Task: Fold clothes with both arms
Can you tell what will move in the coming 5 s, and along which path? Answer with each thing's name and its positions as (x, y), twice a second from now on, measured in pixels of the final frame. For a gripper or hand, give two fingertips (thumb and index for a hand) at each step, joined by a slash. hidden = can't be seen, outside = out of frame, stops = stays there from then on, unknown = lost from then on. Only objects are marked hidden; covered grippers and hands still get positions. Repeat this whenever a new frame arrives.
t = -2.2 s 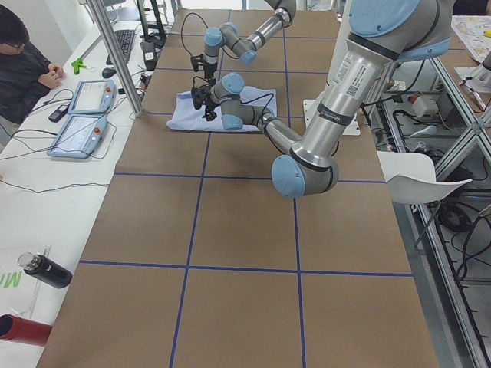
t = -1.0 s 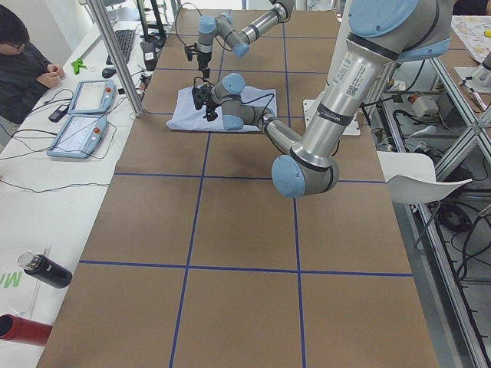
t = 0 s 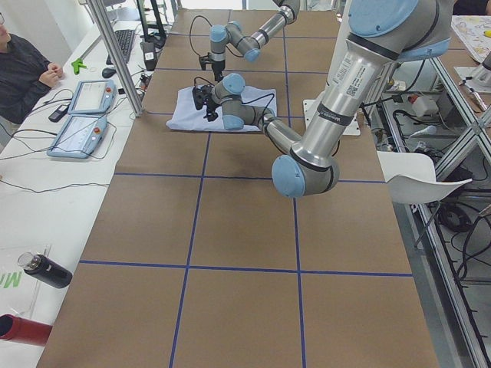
robot's left gripper: (205, 117)/(201, 99) (205, 117)/(201, 99) (206, 118)/(202, 99) (214, 116)/(210, 98) (254, 119)/(248, 102) (277, 126)/(269, 111) (278, 130)/(270, 117) (279, 132)/(272, 120) (279, 132)/(272, 121) stops
robot's right gripper: (220, 91)/(217, 82) (220, 88)/(217, 79) (219, 85)/(216, 76) (225, 80)/(222, 72) (236, 71)/(235, 65) (243, 68)/(243, 64) stops

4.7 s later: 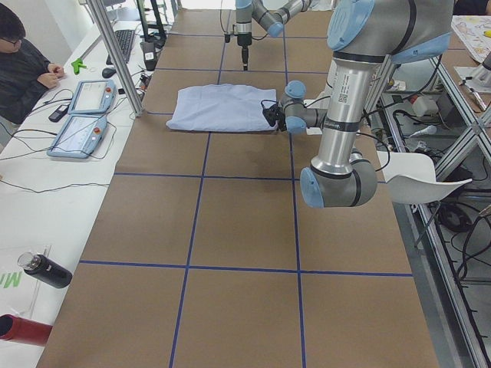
robot's right gripper: (246, 71)/(246, 66) (246, 71)/(246, 66) (246, 72)/(246, 67) (246, 72)/(246, 67) (246, 72)/(246, 67) (246, 72)/(246, 67) (246, 72)/(246, 67) (246, 72)/(246, 67) (246, 73)/(246, 67) (247, 73)/(247, 68) (252, 80)/(254, 75)

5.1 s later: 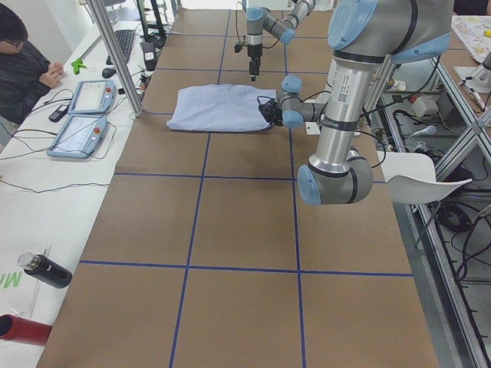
robot's right gripper: (253, 82)/(256, 76) (263, 91)/(269, 85) (271, 96)/(277, 87) (273, 98)/(278, 90) (272, 99)/(278, 91) (272, 100)/(277, 92) (271, 101)/(277, 92) (271, 101)/(277, 92) (271, 100)/(277, 91) (272, 100)/(276, 94) (273, 98)/(273, 97)

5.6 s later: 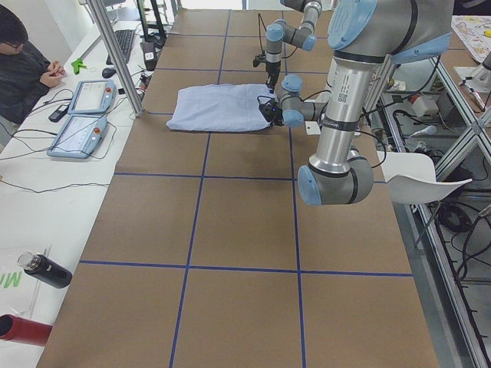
light blue shirt: (223, 109) (229, 111) (234, 112) (238, 112) (249, 112) (259, 113) (258, 114) (256, 114) (250, 117) (245, 118) (241, 118)
robot's left gripper: (271, 124)/(271, 124) (284, 118)/(284, 118) (294, 117)/(294, 117) (291, 109)/(291, 109) (298, 109)/(298, 108) (312, 100)/(312, 99) (306, 93)/(306, 93) (288, 91)/(287, 91) (271, 97)/(271, 97) (254, 103)/(254, 103) (235, 113)/(234, 112)
robot's right gripper: (272, 94)/(272, 93) (276, 93)/(276, 93) (285, 92)/(285, 91) (279, 85)/(279, 85) (286, 79)/(286, 79) (300, 74)/(300, 74) (293, 70)/(294, 69) (272, 64)/(272, 64) (257, 67)/(257, 67) (247, 76)/(247, 76) (235, 84)/(236, 84)

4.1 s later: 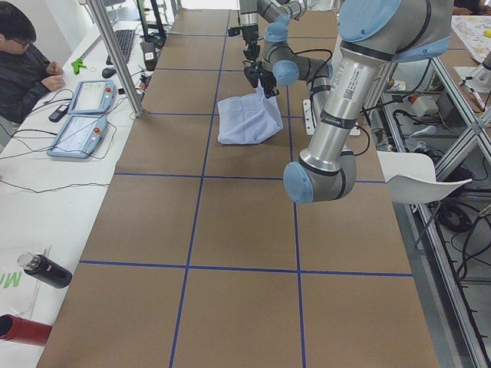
light blue shirt: (249, 117) (244, 118) (240, 119) (236, 118) (232, 117) stops
hand on the left: (59, 77)/(64, 83) (59, 77)/(64, 84) (59, 78)/(64, 85) (61, 78)/(67, 84) (69, 77)/(76, 80) (65, 76)/(71, 81) (61, 75)/(66, 82) (59, 75)/(63, 82) (59, 75)/(63, 82) (59, 75)/(63, 82) (66, 77)/(71, 79)
robot's left gripper: (266, 98)/(266, 98) (249, 106)/(249, 105) (230, 115)/(230, 115) (220, 122)/(220, 122) (213, 122)/(213, 122) (208, 120)/(207, 120) (204, 121)/(200, 113) (211, 121)/(204, 105) (228, 125)/(221, 110) (233, 131)/(226, 116) (232, 130)/(226, 115)
robot's right gripper: (254, 70)/(254, 70) (244, 78)/(244, 78) (232, 86)/(233, 86) (225, 93)/(225, 93) (222, 96)/(223, 96) (221, 97)/(221, 96) (214, 94)/(220, 91) (221, 94)/(231, 89) (237, 104)/(245, 97) (246, 106)/(253, 99) (245, 104)/(252, 97)

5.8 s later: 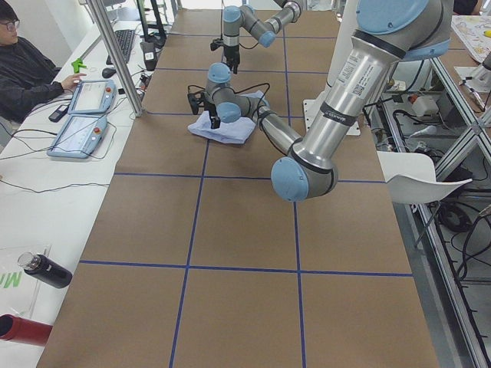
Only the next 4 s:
hand on the left: (77, 81)/(86, 74) (77, 82)/(86, 77) (78, 83)/(87, 79) (80, 77)/(88, 73) (81, 71)/(89, 67) (79, 68)/(87, 67) stops
robot's left gripper: (210, 128)/(205, 111) (182, 150)/(183, 132) (167, 185)/(174, 166) (171, 217)/(183, 197) (191, 247)/(202, 226) (197, 261)/(208, 237) (217, 269)/(223, 242) (223, 271)/(228, 243) (225, 277)/(231, 249)
robot's right gripper: (227, 80)/(234, 73) (218, 53)/(221, 45) (224, 28)/(223, 20) (234, 17)/(232, 9) (240, 15)/(239, 8) (243, 16)/(242, 10) (245, 16)/(245, 11) stops

